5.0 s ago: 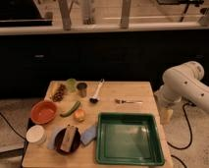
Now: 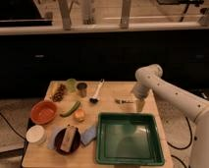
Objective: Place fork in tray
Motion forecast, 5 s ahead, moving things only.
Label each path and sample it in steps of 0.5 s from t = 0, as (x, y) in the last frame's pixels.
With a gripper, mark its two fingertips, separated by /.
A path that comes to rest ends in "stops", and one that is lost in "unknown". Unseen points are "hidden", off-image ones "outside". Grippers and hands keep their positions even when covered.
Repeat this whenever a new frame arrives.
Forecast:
robot's right gripper: (138, 113)/(131, 96) (137, 113)/(131, 96) (137, 114)/(131, 97) (137, 114)/(131, 98) (137, 115)/(131, 98) (137, 115)/(132, 98) (137, 115)/(132, 99) (137, 115)/(132, 99) (137, 116)/(132, 99) (136, 115)/(133, 100) (136, 115)/(133, 101)

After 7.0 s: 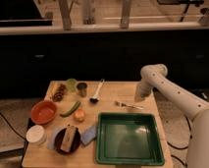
metal fork: (128, 106) (128, 106) (128, 106) (128, 106) (128, 106) (128, 106) (128, 104) (130, 103) (132, 100) (135, 98) (136, 98)
robot's right gripper: (138, 111)/(134, 95) (136, 112)/(131, 95) (133, 111)/(129, 95) (131, 112)/(128, 96) (130, 113)/(126, 97) (128, 109)/(127, 102) (128, 106)/(128, 105) (130, 105)/(130, 104) (132, 101)/(131, 100) (135, 101)/(135, 100) (137, 103)/(137, 102)

